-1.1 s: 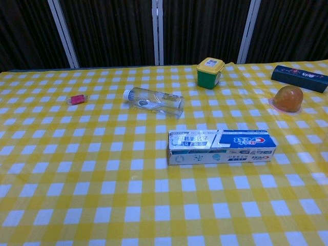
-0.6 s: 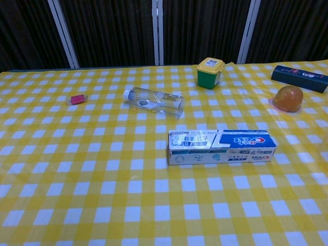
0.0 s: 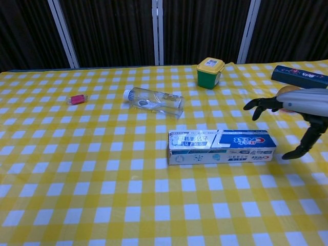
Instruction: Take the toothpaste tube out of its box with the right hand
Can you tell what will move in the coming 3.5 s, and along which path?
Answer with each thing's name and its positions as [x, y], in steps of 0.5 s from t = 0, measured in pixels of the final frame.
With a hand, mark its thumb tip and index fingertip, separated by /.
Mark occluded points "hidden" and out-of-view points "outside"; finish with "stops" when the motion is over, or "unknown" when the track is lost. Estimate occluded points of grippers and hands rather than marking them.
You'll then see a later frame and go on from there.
blue and white Crest toothpaste box: [221, 147] [221, 148] [218, 136] [251, 77] [258, 19] [247, 5] [250, 47] [245, 122]
blue and white toothpaste tube: hidden hidden hidden hidden [217, 89] [242, 96] [229, 93] [227, 92]
right robot hand: [282, 157]/[243, 109] [252, 156]/[232, 131] [247, 137]/[229, 115] [260, 70]/[241, 49] outside outside [270, 34]/[252, 14] [286, 92]/[250, 37]

